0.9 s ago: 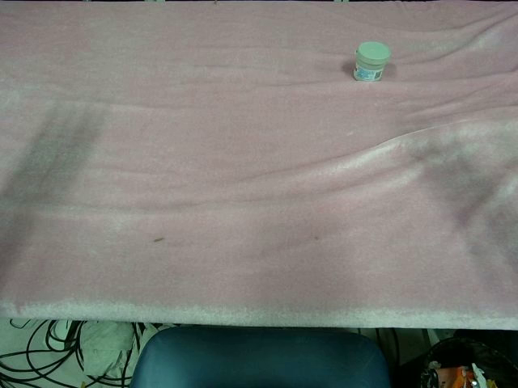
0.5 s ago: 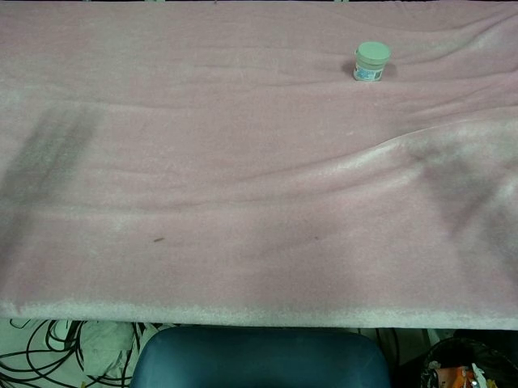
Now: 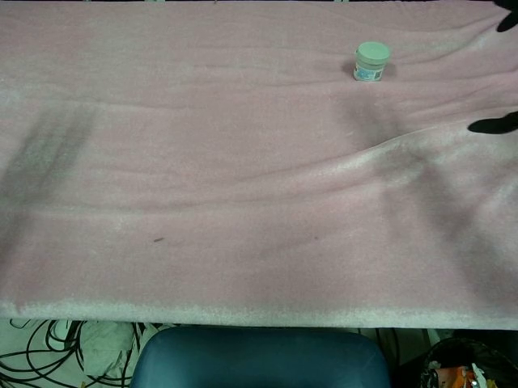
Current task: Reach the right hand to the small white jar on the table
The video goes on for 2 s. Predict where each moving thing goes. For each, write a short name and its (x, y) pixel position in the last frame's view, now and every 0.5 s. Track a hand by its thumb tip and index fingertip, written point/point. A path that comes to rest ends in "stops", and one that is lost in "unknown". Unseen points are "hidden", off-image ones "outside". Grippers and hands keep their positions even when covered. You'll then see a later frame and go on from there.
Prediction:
small white jar with green lid: (372, 61) (372, 61) (372, 61) (361, 59) (345, 56)
right robot hand: (469, 128)/(499, 30) (407, 97)/(395, 18) (378, 81)/(358, 29) (361, 74)/(353, 42) (342, 70)/(337, 36)

